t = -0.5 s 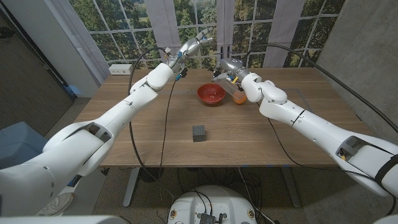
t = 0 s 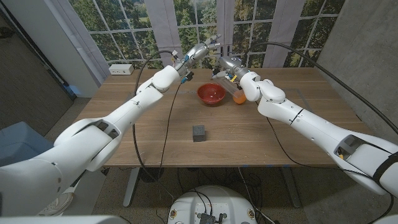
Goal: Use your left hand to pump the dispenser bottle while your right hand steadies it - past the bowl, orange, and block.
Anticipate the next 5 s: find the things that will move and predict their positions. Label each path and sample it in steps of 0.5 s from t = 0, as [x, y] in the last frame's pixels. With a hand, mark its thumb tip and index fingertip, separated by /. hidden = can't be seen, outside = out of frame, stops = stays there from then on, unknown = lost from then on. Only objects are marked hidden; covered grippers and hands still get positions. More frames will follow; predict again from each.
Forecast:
clear pump dispenser bottle: [228, 85] [228, 85] [228, 85] [227, 85] [227, 85] [227, 85] [229, 85] [230, 84] [232, 84] [234, 83] [238, 82]
left robot hand: [221, 45]/[221, 35] [225, 47]/[225, 38] [230, 50]/[230, 41] [231, 51]/[232, 41] [229, 51]/[228, 40] [224, 47]/[223, 35] [218, 41]/[216, 29] [210, 39]/[209, 29] [200, 40]/[198, 32] [190, 43]/[188, 36] [181, 46]/[178, 40]
right robot hand: [211, 78]/[215, 70] [211, 77]/[214, 69] [210, 76]/[213, 69] [209, 76]/[213, 69] [209, 75]/[213, 69] [210, 75]/[213, 69] [211, 75]/[213, 68] [212, 74]/[214, 67] [213, 71]/[216, 65] [216, 69]/[218, 62] [221, 67]/[223, 60]

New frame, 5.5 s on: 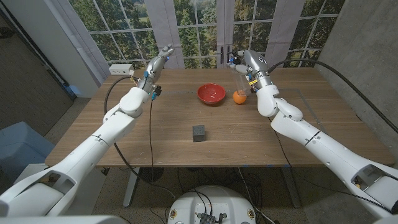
clear pump dispenser bottle: [243, 80] [247, 80] [253, 83] [261, 88] [264, 92] [268, 97] [267, 96] [267, 94] stops
left robot hand: [173, 50]/[171, 45] [169, 52]/[166, 47] [165, 55]/[162, 51] [162, 58]/[160, 55] [162, 61]/[160, 57] [162, 63]/[159, 59] [162, 62]/[159, 58] stops
right robot hand: [228, 65]/[231, 59] [236, 64]/[240, 58] [246, 65]/[250, 60] [256, 68]/[259, 64] [260, 74]/[263, 70] [264, 80]/[267, 77] [263, 80]/[271, 75] [262, 80]/[276, 74] [263, 78]/[278, 73] [266, 73]/[276, 73] [275, 69]/[276, 72]

